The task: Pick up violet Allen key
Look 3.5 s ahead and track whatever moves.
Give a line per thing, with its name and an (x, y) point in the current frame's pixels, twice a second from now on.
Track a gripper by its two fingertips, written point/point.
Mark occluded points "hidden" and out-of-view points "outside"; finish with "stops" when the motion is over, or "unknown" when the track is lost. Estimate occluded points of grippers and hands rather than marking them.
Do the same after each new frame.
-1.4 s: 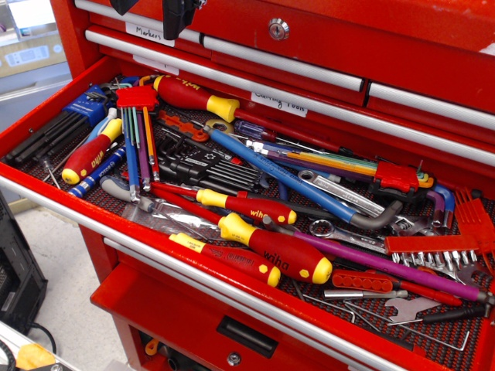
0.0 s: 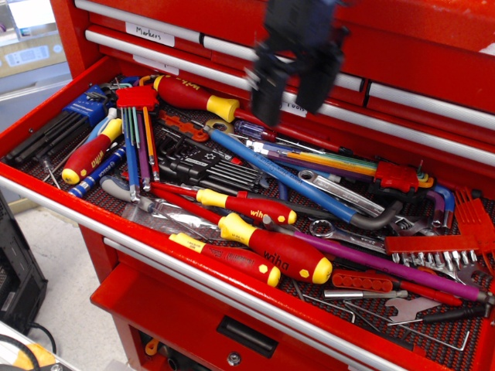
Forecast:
violet Allen key: (380, 264) (380, 264) (380, 264) (380, 264) (371, 257) (349, 240) (327, 222) (299, 187)
black robot gripper: (267, 126)/(308, 111) (321, 179)/(343, 162) (350, 226)/(360, 208) (343, 262)/(351, 241) (335, 263)/(340, 244) (314, 243)/(321, 224) (294, 222)/(301, 204) (267, 183)/(277, 167)

